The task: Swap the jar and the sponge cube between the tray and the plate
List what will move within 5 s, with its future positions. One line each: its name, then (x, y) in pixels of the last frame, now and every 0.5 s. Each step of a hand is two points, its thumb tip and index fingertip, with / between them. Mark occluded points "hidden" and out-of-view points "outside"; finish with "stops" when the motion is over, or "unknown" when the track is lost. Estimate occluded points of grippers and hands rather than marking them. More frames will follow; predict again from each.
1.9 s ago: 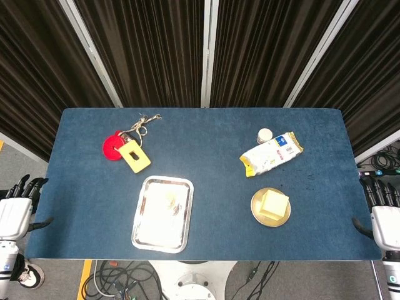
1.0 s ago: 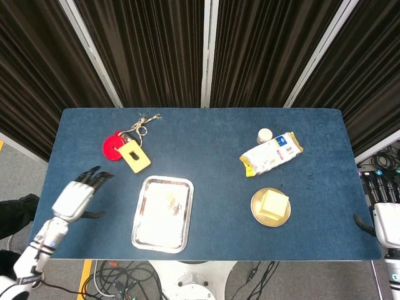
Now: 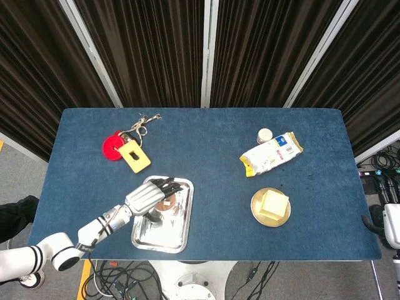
clear jar with brown contents: (165, 202) (167, 202) (175, 201) (193, 191) (213, 186) (220, 184) stops
left robot hand: (160, 221)/(183, 189) (164, 219)/(187, 191) (173, 214)/(192, 191) (192, 204)/(211, 182) (211, 199)/(231, 177) (218, 197)/(238, 173) (204, 191)/(224, 165) (144, 187)/(160, 159) (94, 195)/(100, 160) (73, 211)/(76, 173) (71, 212)/(74, 174)
right robot hand: (362, 216)/(374, 177) (365, 216)/(377, 177) (367, 217)/(382, 178) (371, 218)/(389, 181) outside outside outside (323, 224)/(323, 183) (297, 223)/(293, 183) (271, 219)/(264, 181) (271, 216)/(268, 178)

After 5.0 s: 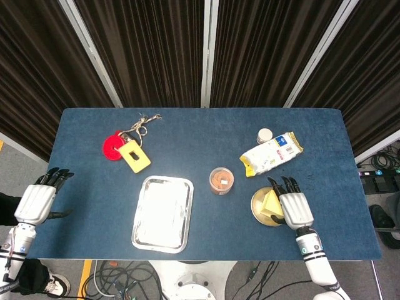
clear jar with brown contents: (221, 181) (221, 181) (221, 181) (221, 181) (221, 181) (221, 182) (219, 181) (258, 185) (273, 202) stops
yellow sponge cube: (274, 204) (241, 210) (225, 218) (215, 223) stops
left robot hand: (71, 212)/(74, 174) (67, 212)/(69, 174) (64, 213)/(64, 176) (61, 214)/(61, 176) (63, 214)/(63, 177) (63, 214)/(63, 178) (62, 214)/(61, 178) (66, 213)/(68, 176) (68, 212)/(70, 176) (70, 215)/(74, 177) (89, 216)/(98, 179)
right robot hand: (271, 216)/(268, 178) (242, 223)/(229, 185) (227, 230)/(208, 195) (226, 222)/(206, 186) (238, 203)/(222, 164) (231, 197)/(216, 162) (223, 193)/(210, 167) (261, 198)/(250, 169) (276, 215)/(266, 186) (277, 217)/(267, 181) (285, 206)/(280, 165)

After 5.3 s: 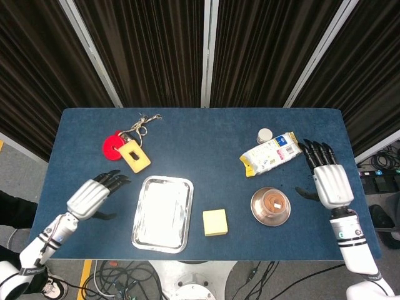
yellow sponge cube: (215, 223) (215, 223) (215, 223) (215, 223) (215, 223) (215, 223) (211, 220) (196, 208) (165, 203) (168, 206) (168, 206)
left robot hand: (116, 215)/(131, 181) (159, 231)/(181, 201) (182, 238)/(209, 214) (196, 237)/(229, 224) (205, 237)/(238, 229) (202, 233)/(233, 224) (199, 229)/(227, 221) (185, 218)/(210, 206) (154, 212)/(177, 192) (141, 210)/(165, 184) (94, 200)/(103, 163)
right robot hand: (296, 188)/(299, 144) (311, 169)/(322, 122) (322, 168)/(337, 121) (330, 168)/(348, 121) (333, 169)/(353, 122) (331, 169)/(351, 123) (332, 168)/(352, 123) (331, 169)/(348, 124) (324, 172)/(337, 127) (323, 179)/(334, 135) (326, 202)/(333, 161)

